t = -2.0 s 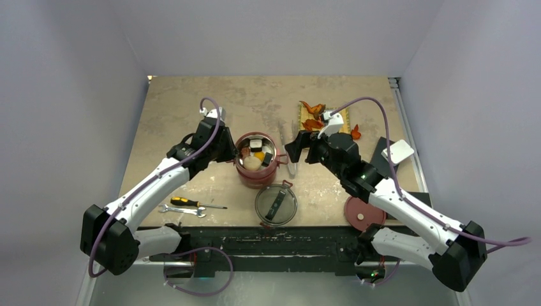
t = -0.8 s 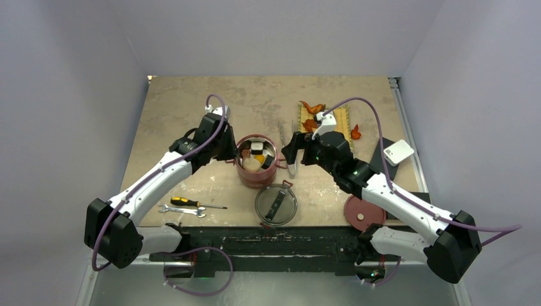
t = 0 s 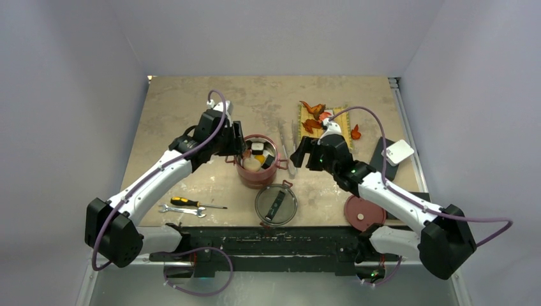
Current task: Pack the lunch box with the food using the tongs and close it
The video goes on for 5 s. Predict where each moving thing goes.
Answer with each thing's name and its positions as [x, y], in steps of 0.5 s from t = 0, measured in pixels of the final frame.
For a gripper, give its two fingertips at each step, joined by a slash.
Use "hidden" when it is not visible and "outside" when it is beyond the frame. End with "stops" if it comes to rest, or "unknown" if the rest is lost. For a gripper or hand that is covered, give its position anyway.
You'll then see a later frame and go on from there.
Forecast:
robot's left gripper: [233, 147]/[246, 146] [224, 134]/[246, 135] [208, 123]/[230, 123] [205, 124]/[228, 125] [205, 124]/[228, 125] [204, 124]/[227, 125] [204, 123]/[227, 124] [196, 125]/[219, 124] [195, 147]/[217, 143] [209, 161]/[221, 158] [204, 137]/[221, 134]
robot's right gripper: [291, 156]/[310, 158] [284, 161]/[302, 161] [275, 174]/[293, 170] [278, 173]/[296, 170] [280, 173]/[298, 172] [281, 171]/[299, 170] [281, 170]/[299, 169] [288, 169]/[308, 170] [285, 164]/[301, 165] [280, 168]/[296, 168] [279, 167]/[295, 167]

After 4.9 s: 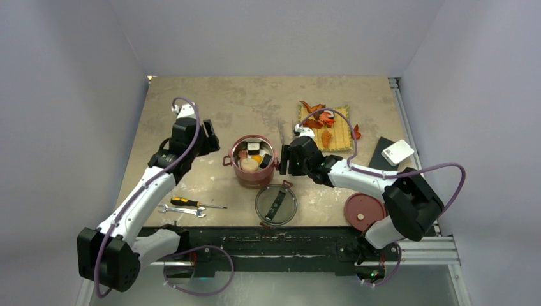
robot's left gripper: [202, 143]/[218, 140] [222, 140]/[236, 140] [230, 148]/[235, 149] [233, 146]/[237, 147] [232, 147]/[237, 148] [225, 145]/[244, 149] [197, 131]/[216, 129] [199, 158]/[214, 154] [206, 157]/[216, 154] [212, 159]/[217, 157] [215, 158]/[220, 157]
robot's right gripper: [279, 167]/[295, 167] [279, 168]/[294, 167] [277, 168]/[292, 167] [276, 168]/[291, 168] [276, 168]/[291, 168] [290, 161]/[306, 162] [280, 145]/[296, 146] [269, 149]/[281, 149] stops

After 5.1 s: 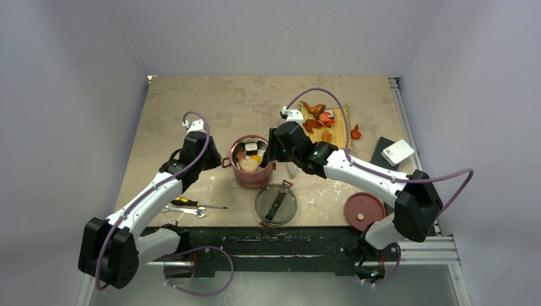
robot's left gripper: [215, 157]/[220, 156] [223, 164]/[226, 163] [226, 163]/[228, 162] [228, 164]/[230, 163] [228, 164]/[230, 164] [218, 165]/[225, 164] [212, 160]/[220, 158] [214, 158]/[222, 156] [212, 156]/[218, 153] stops
robot's right gripper: [267, 151]/[280, 150] [266, 151]/[279, 150] [272, 150]/[273, 150] [272, 150]/[274, 150] [272, 150]/[274, 149] [268, 151]/[275, 151] [265, 152]/[283, 151] [254, 145]/[271, 142] [227, 157]/[236, 153] [226, 160]/[231, 157] [228, 160]/[229, 159]

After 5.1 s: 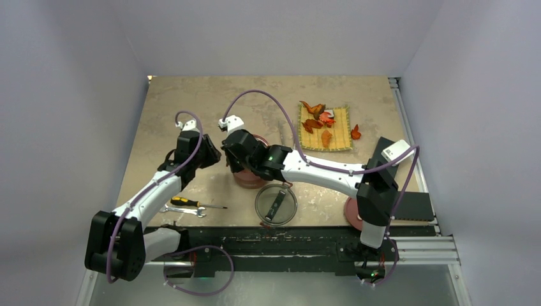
robot's left gripper: [214, 155]/[220, 153] [222, 159]/[227, 157] [225, 158]/[229, 156] [228, 156]/[231, 155] [231, 156]/[233, 155] [234, 156]/[235, 156] [236, 165]/[237, 165] [235, 164]/[236, 164] [225, 167]/[230, 166] [227, 165]/[230, 164] [227, 168]/[233, 168]

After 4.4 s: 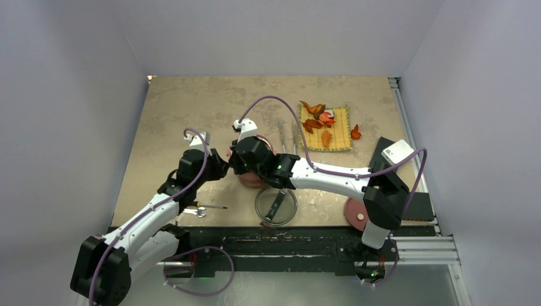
dark red round inner lid: [364, 211] [364, 211] [364, 211] [364, 211] [364, 211] [364, 211] [364, 211] [351, 192] [336, 170] [301, 133] [261, 149]
robot's left gripper: [225, 164]/[229, 164] [230, 168]/[233, 168] [215, 161]/[227, 159] [200, 137]/[220, 134] [202, 121]/[223, 120] [206, 126]/[227, 126] [208, 125]/[228, 126] [207, 125]/[228, 126] [207, 125]/[228, 125] [197, 123]/[218, 122] [191, 123]/[213, 121]
robot's right gripper: [231, 161]/[231, 161] [231, 161]/[231, 161] [233, 163]/[237, 162] [249, 150]/[270, 145] [315, 163]/[335, 168] [333, 185]/[350, 193] [341, 195]/[353, 201] [341, 192]/[341, 192] [318, 163]/[318, 163] [286, 129]/[286, 129] [240, 154]/[241, 154]

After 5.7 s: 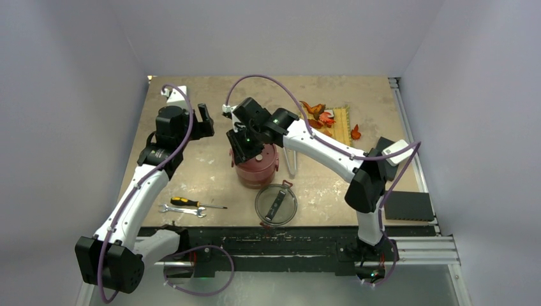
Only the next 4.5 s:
robot's left gripper: [190, 122]/[212, 120] [199, 124]/[221, 124] [216, 139]/[236, 142] [220, 148]/[238, 152] [227, 147]/[244, 152] [220, 146]/[242, 151] [210, 125]/[235, 128] [202, 129]/[226, 130] stops
robot's right gripper: [237, 162]/[242, 159] [238, 155]/[254, 147] [256, 155]/[279, 145] [255, 156]/[277, 144] [257, 160]/[278, 148] [268, 145]/[292, 136] [289, 176]/[308, 174] [294, 196]/[306, 199] [292, 201]/[300, 205] [289, 203]/[293, 205]

